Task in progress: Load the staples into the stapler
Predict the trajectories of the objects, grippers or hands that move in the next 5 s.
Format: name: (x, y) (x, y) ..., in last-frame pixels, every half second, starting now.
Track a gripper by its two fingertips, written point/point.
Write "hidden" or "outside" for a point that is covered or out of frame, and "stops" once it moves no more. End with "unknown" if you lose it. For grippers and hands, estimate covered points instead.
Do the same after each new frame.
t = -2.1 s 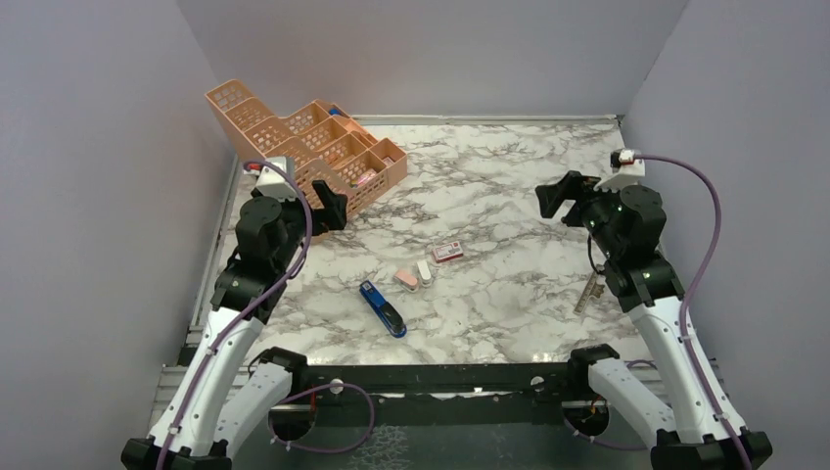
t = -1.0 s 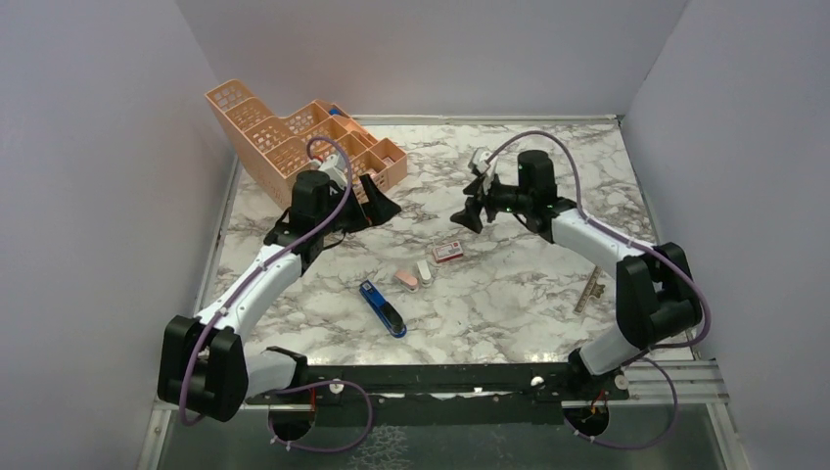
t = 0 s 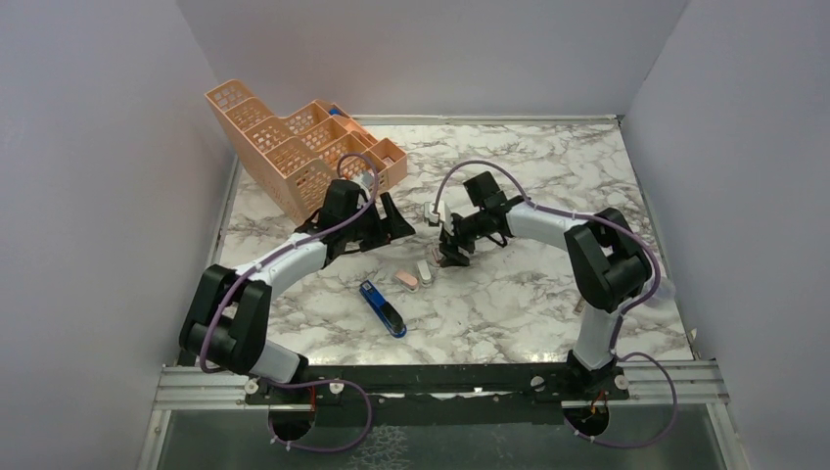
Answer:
robot's left gripper: (392, 239)/(414, 230) (395, 240)/(417, 231) (401, 241)/(422, 232) (416, 224)/(434, 216) (431, 235)/(441, 230) (438, 238)/(442, 236) (443, 242)/(445, 242) (446, 244)/(449, 243) (446, 245)/(450, 243) (440, 244)/(449, 241) (431, 246)/(444, 241)
robot's right gripper: (440, 265)/(439, 241) (442, 265)/(442, 243) (443, 258)/(444, 245) (448, 252)/(453, 231) (448, 252)/(450, 238) (448, 251)/(450, 239) (448, 251)/(449, 239) (446, 251)/(447, 238) (451, 250)/(456, 227) (458, 218)/(483, 201) (466, 222)/(488, 221)

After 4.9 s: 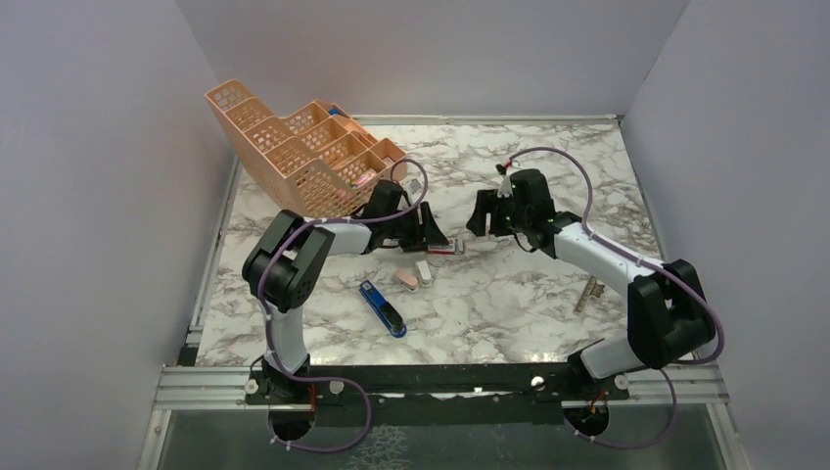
inner tray of staples: (451, 245) (446, 247) (446, 247) (446, 247) (446, 247) (446, 247) (451, 245) (467, 240) (479, 239) (484, 240) hidden
robot's left gripper: (434, 246)/(447, 241) (424, 245)/(439, 239) (420, 243)/(431, 239) (421, 243)/(429, 240) (420, 244)/(428, 241) (425, 241)/(428, 240) (427, 241)/(427, 241) (425, 235)/(425, 235) (414, 229)/(423, 227) (403, 219)/(424, 217) (381, 217)/(405, 215)
robot's right gripper: (468, 225)/(490, 222) (458, 231)/(481, 230) (443, 238)/(461, 238) (449, 241)/(462, 241) (459, 244)/(466, 244) (461, 244)/(462, 244) (463, 246)/(463, 246) (483, 244)/(483, 244) (501, 241)/(506, 242) (493, 223)/(522, 228) (446, 253)/(470, 250)

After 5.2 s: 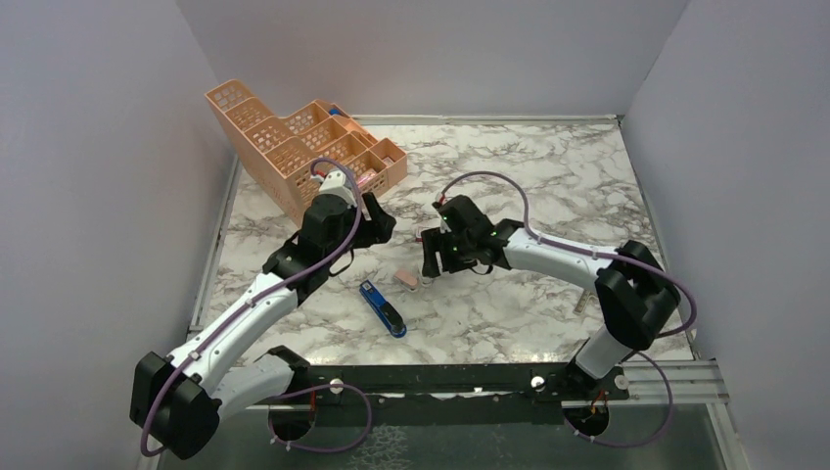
small white stapler: (424, 273) (424, 273) (425, 273) hidden hidden hidden (460, 269) stops
robot's left gripper: (369, 222)/(394, 219) (364, 228)/(389, 225) (364, 235)/(389, 231) (383, 244)/(402, 241) (428, 262)/(444, 262) (447, 275)/(455, 277) (449, 274)/(461, 276) (456, 275)/(458, 275) (451, 278)/(452, 278) stops
robot's right gripper: (424, 272)/(447, 266) (417, 269)/(431, 266) (421, 279)/(434, 275) (442, 284)/(450, 283) (467, 281)/(475, 284) (462, 271)/(468, 274) (460, 269)/(466, 272) (459, 268)/(464, 272) (467, 272)/(472, 276) (476, 263)/(481, 266) (472, 256)/(488, 265)

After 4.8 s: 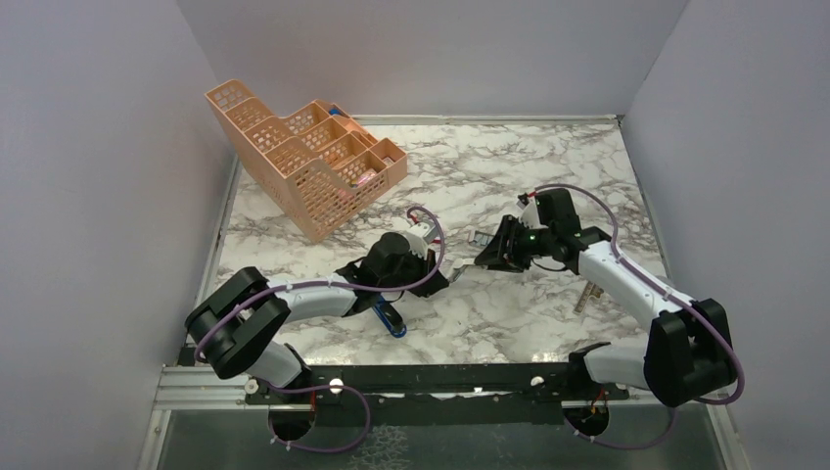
small white stapler: (460, 270) (462, 265) (467, 261) (486, 259) (507, 256) (528, 253) (533, 250) (534, 247) hidden (534, 247) (534, 247)
robot's left gripper: (448, 282)/(448, 282) (455, 274)/(456, 274) (459, 273)/(460, 273) (456, 272)/(464, 273) (436, 265)/(459, 266) (430, 258)/(458, 262) (428, 257)/(457, 261) (425, 253)/(454, 258) (393, 228)/(427, 227) (351, 225)/(385, 213) (349, 225)/(383, 213)
robot's right gripper: (476, 260)/(485, 265) (467, 257)/(485, 268) (465, 249)/(479, 260) (469, 250)/(475, 255) (508, 246)/(517, 251) (525, 248)/(535, 251) (526, 250)/(538, 254) (522, 238)/(548, 246) (465, 248)/(485, 243) (402, 289)/(418, 276) (399, 285)/(410, 277)

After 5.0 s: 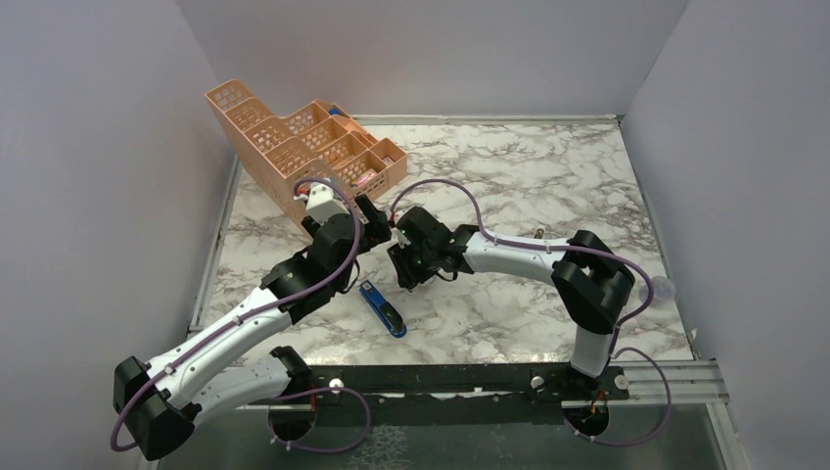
robot's left gripper: (349, 226)/(383, 214) (350, 228)/(383, 216) (357, 235)/(390, 224) (404, 267)/(427, 265) (425, 284)/(435, 284) (434, 287)/(436, 287) (434, 288)/(434, 288) stops
robot's right gripper: (400, 285)/(411, 277) (404, 289)/(411, 283) (422, 289)/(428, 287) (442, 282)/(448, 283) (440, 281)/(445, 283) (439, 281)/(444, 283) (444, 279)/(449, 282) (444, 276)/(449, 278) (443, 276)/(448, 278) (444, 276)/(450, 278) (447, 262)/(456, 265)

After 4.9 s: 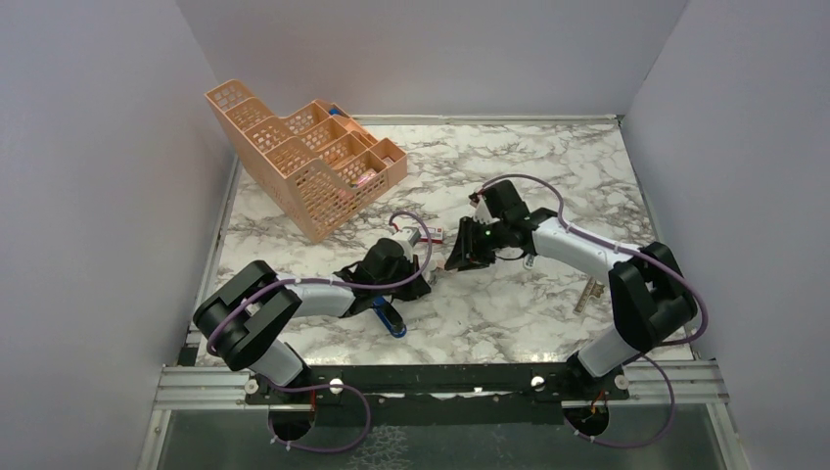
small pink stapler: (438, 273) (440, 270) (437, 272) (437, 271) (445, 260) (447, 261) (449, 260) (448, 257) hidden (447, 256) (447, 256)
robot's left gripper: (430, 289)/(430, 289) (430, 292)/(430, 292) (434, 292)/(434, 292) (435, 292)/(435, 292) (416, 278)/(436, 280) (393, 248)/(421, 248) (385, 249)/(413, 250) (378, 247)/(410, 247) (345, 251)/(380, 243) (326, 258)/(349, 248) (331, 275)/(354, 265)
robot's right gripper: (447, 266)/(454, 268) (441, 260)/(456, 264) (431, 268)/(448, 273) (437, 268)/(445, 271) (441, 253)/(449, 255) (442, 253)/(451, 253) (440, 257)/(453, 256) (439, 252)/(459, 250) (401, 305)/(424, 292) (386, 333)/(403, 321) (394, 313)/(404, 309)

